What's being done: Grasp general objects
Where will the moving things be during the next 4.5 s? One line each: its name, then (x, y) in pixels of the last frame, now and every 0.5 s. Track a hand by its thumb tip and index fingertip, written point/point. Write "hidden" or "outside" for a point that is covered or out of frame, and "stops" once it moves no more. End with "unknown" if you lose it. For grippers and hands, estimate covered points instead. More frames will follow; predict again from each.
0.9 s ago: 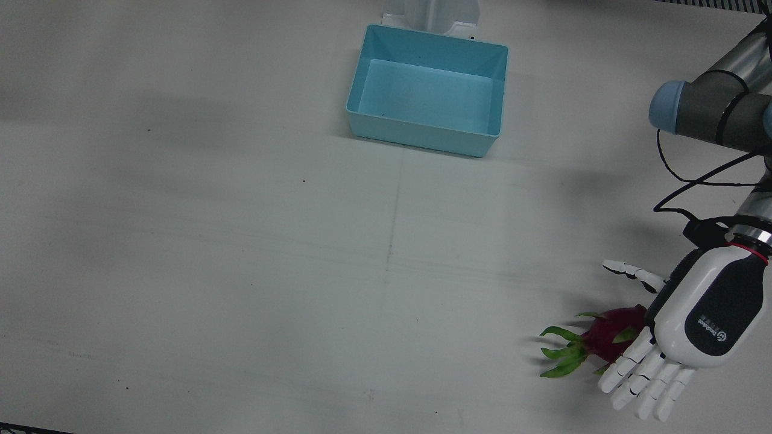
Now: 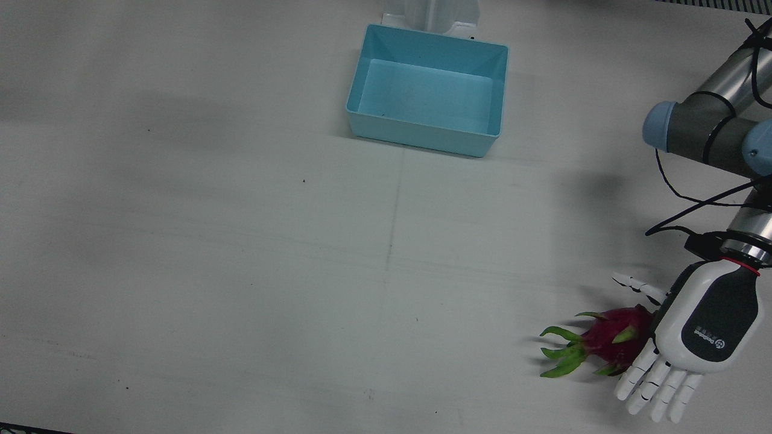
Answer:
pink dragon fruit: (610, 338) (614, 336) (617, 335) (614, 325) (588, 286) (542, 217) (471, 118) (445, 83) (441, 79) (437, 75)
white five-fingered robot hand: (613, 276)/(619, 397) (622, 279)/(629, 381) (631, 282)/(640, 366) (625, 279)/(641, 353) (606, 244)/(615, 314) (572, 178)/(562, 248) (511, 88)/(475, 151) (487, 52)/(433, 117) (481, 42)/(413, 113) (475, 33)/(393, 108)

